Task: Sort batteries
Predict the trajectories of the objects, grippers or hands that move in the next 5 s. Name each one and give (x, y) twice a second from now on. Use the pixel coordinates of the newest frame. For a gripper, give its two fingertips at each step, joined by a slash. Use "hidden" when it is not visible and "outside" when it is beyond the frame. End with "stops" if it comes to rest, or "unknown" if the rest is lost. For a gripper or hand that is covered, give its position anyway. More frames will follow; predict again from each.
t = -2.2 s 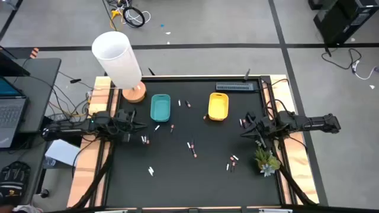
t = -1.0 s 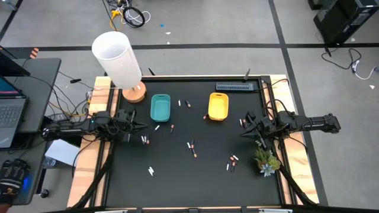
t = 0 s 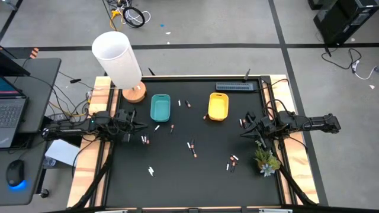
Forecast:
left gripper: (148, 125)/(148, 127) (147, 123)/(147, 124) (146, 120)/(146, 122) (145, 118)/(145, 120) (143, 115)/(144, 117) (140, 107)/(141, 109) (136, 99)/(137, 101) (133, 96)/(134, 97) (130, 92)/(131, 94) (133, 91)/(134, 93) (135, 92)/(136, 93)
right gripper: (240, 135)/(240, 137) (240, 135)/(240, 137) (240, 135)/(240, 137) (240, 135)/(240, 137) (240, 134)/(241, 136) (241, 128)/(241, 130) (240, 112)/(240, 114) (236, 111)/(236, 114) (231, 111)/(231, 114) (238, 120)/(242, 125) (241, 122)/(247, 124)

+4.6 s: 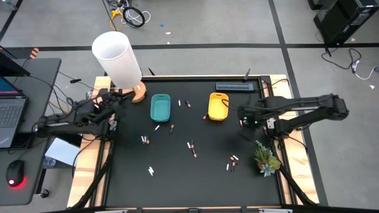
black and copper battery: (245, 124) hidden hidden hidden hidden hidden hidden hidden hidden (222, 114) (222, 114)
left gripper: (134, 91)/(135, 93) (136, 92)/(137, 93) (136, 92)/(137, 94) (136, 92)/(137, 94) (136, 92)/(137, 94) (136, 92)/(137, 94) (137, 93)/(138, 95) (138, 95)/(139, 97) (144, 106)/(144, 109) (151, 127)/(149, 132) (152, 142)/(148, 147)
right gripper: (240, 122)/(245, 127) (241, 122)/(248, 124) (242, 123)/(248, 124) (243, 124)/(247, 124) (243, 123)/(246, 123) (240, 118)/(243, 119) (226, 113)/(229, 115) (217, 111)/(221, 113) (218, 119)/(223, 124) (219, 131)/(222, 137) (216, 131)/(219, 138)

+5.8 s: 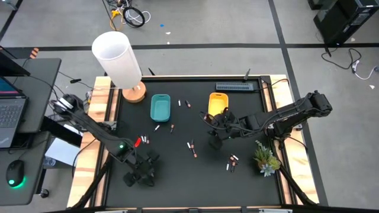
left gripper: (153, 166)/(146, 172) (153, 166)/(146, 172) (153, 167)/(146, 173) (153, 167)/(147, 172) (153, 168)/(149, 172) (155, 163)/(152, 166) (159, 149)/(156, 152) (163, 134)/(162, 138) stops
right gripper: (211, 131)/(214, 138) (211, 131)/(214, 138) (211, 131)/(214, 138) (211, 131)/(214, 138) (211, 131)/(214, 138) (211, 131)/(214, 138) (211, 131)/(213, 138) (210, 129)/(212, 136) (213, 124)/(213, 131) (212, 122)/(212, 129) (210, 121)/(210, 128)

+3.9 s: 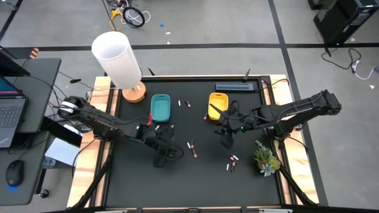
left gripper: (163, 133)/(161, 137) (162, 134)/(161, 138) (162, 135)/(160, 139) (161, 137)/(160, 140) (162, 137)/(160, 140) (164, 135)/(163, 138) (166, 125)/(165, 128) (165, 116)/(165, 119) (165, 111)/(165, 115) (165, 109)/(165, 116) (163, 113)/(163, 120)
right gripper: (214, 124)/(214, 131) (212, 123)/(212, 130) (210, 121)/(210, 128) (208, 120)/(208, 127) (208, 120)/(208, 127) (208, 120)/(208, 127) (208, 120)/(208, 128) (207, 121)/(207, 129) stops

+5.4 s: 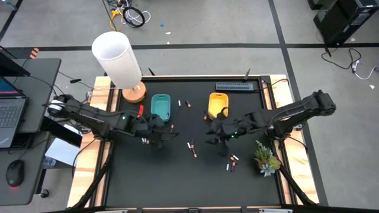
black and copper battery: (194, 153) (194, 153) (194, 153) (194, 153) (194, 153) (195, 152) (196, 151) hidden hidden hidden (213, 115)
left gripper: (160, 127)/(158, 134) (154, 138)/(150, 144) (150, 141)/(146, 147) (150, 141)/(146, 147) (150, 141)/(146, 147) (150, 141)/(146, 147) (148, 140)/(144, 146) (150, 138)/(147, 144) (155, 133)/(152, 140) (157, 130)/(155, 137) (159, 129)/(157, 135)
right gripper: (206, 134)/(205, 141) (201, 147)/(204, 154) (197, 149)/(199, 157) (194, 149)/(197, 157) (194, 149)/(197, 156) (195, 150)/(197, 154) (195, 150)/(197, 153) (206, 141)/(208, 145) (221, 115)/(223, 118) (222, 113)/(224, 118) (230, 115)/(233, 121)

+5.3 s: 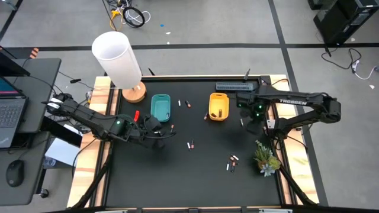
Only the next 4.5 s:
left gripper: (159, 129)/(157, 135) (159, 129)/(157, 135) (159, 136)/(156, 142) (164, 140)/(161, 147) (176, 142)/(173, 149) (188, 143)/(185, 151) (188, 145)/(185, 151) (187, 147)/(186, 151) (185, 147)/(184, 149) (181, 145)/(180, 147)
right gripper: (242, 120)/(246, 126) (243, 123)/(247, 129) (230, 131)/(233, 138) (220, 136)/(222, 143) (216, 135)/(216, 143) (213, 135)/(211, 143) (213, 135)/(211, 143) (213, 135)/(212, 142) (214, 133)/(213, 140) (215, 129)/(214, 136)

